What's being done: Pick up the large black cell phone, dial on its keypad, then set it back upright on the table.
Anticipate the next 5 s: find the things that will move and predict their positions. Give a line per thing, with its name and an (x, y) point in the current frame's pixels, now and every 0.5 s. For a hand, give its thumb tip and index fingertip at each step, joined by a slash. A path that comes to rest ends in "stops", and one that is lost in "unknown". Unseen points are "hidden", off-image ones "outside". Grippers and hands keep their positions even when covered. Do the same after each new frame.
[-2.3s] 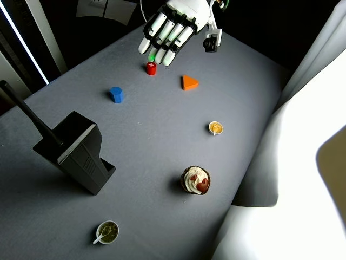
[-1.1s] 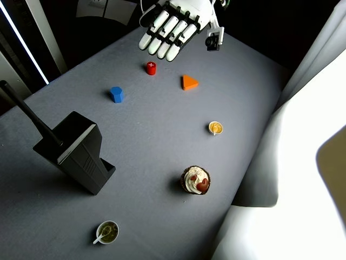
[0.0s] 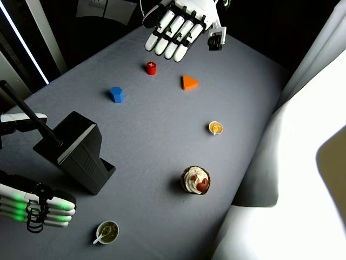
large black cell phone: (76, 151) (76, 151) (78, 147) (81, 142) (87, 132) (102, 117) (122, 106) (137, 103) (141, 99) stops
left robot hand: (47, 118)/(75, 205) (64, 113)/(96, 198) (73, 111)/(112, 179) (76, 113)/(113, 152) (77, 106)/(115, 129) (87, 91)/(132, 109) (104, 77)/(155, 93) (118, 72)/(172, 86) (123, 67)/(176, 80) stops
right robot hand: (144, 24)/(148, 50) (146, 24)/(149, 49) (146, 24)/(149, 48) (146, 24)/(149, 48) (145, 22)/(147, 46) (152, 25)/(149, 48) (160, 29)/(151, 51) (169, 36)/(157, 57) (178, 54)/(168, 81) (176, 65)/(168, 93) (171, 74)/(162, 100)

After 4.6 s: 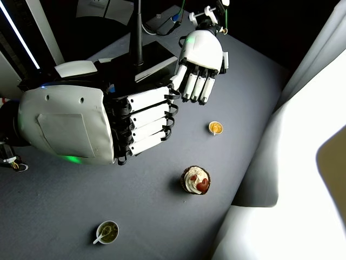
large black cell phone: (142, 96) (142, 99) (142, 97) (142, 91) (141, 93) (135, 119) (136, 140) (142, 137) (141, 138) (135, 146) (130, 149)
left robot hand: (125, 63)/(177, 77) (124, 65)/(177, 80) (124, 63)/(177, 77) (123, 57)/(177, 71) (121, 59)/(176, 74) (122, 85)/(168, 106) (127, 109)/(169, 132) (135, 109)/(174, 130) (134, 111)/(173, 130) (127, 119)/(166, 138) (120, 121)/(161, 139)
right robot hand: (176, 67)/(167, 94) (170, 75)/(161, 102) (171, 75)/(163, 105) (174, 69)/(167, 101) (166, 71)/(157, 95) (151, 65)/(150, 79) (147, 49)/(148, 61) (151, 30)/(181, 75) (162, 23)/(200, 88) (176, 23)/(203, 94) (184, 24)/(203, 98)

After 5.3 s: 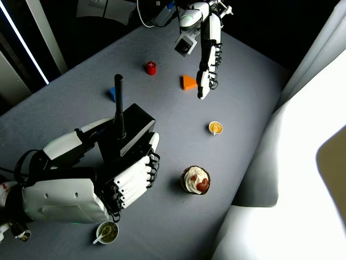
large black cell phone: (128, 146) (125, 146) (123, 145) (121, 144) (121, 143) (120, 142) (119, 142) stops
left robot hand: (117, 119)/(157, 134) (115, 120)/(155, 133) (112, 120)/(151, 132) (110, 119)/(149, 130) (108, 119)/(147, 129) (107, 119)/(146, 129) (107, 118)/(146, 128) (105, 117)/(146, 127) (105, 118)/(157, 133) (89, 107)/(162, 144) (64, 90)/(168, 160)

